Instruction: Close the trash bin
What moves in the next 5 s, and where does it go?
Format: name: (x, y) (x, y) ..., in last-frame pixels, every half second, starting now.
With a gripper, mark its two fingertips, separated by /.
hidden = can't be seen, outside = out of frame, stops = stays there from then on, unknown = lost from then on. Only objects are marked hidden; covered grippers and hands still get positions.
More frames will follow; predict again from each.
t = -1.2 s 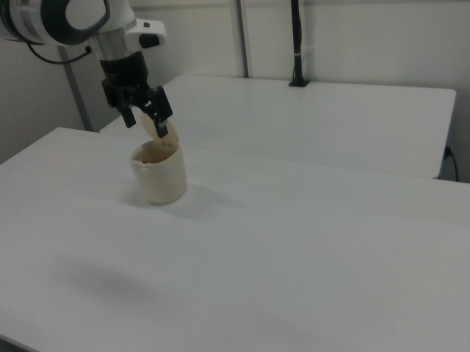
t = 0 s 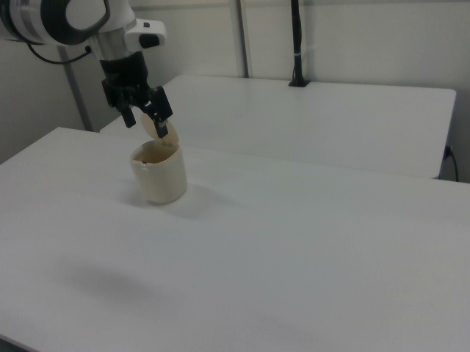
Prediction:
small cream trash bin with hinged lid: (159, 164) (159, 164) (159, 164) (159, 164) (159, 164) (161, 163) (162, 161) (158, 163) (153, 165) (150, 167) (150, 168)
gripper: (164, 135)/(134, 126) (171, 128)/(140, 121) (162, 94)/(140, 84) (153, 92)/(151, 91) (150, 100)/(150, 100) (152, 106)/(152, 106) (158, 115)/(158, 114) (159, 114)/(159, 114) (152, 120)/(152, 119) (152, 135)/(152, 135) (141, 145)/(141, 145)

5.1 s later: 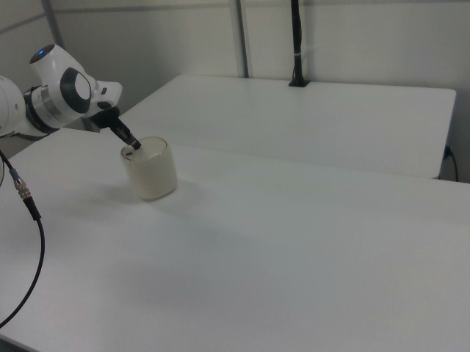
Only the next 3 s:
gripper: (139, 146)/(139, 146) (136, 149)/(136, 149) (132, 133)/(132, 132) (121, 110)/(121, 110) (126, 136)/(122, 131) (155, 139)/(133, 126) (168, 134)/(141, 123)

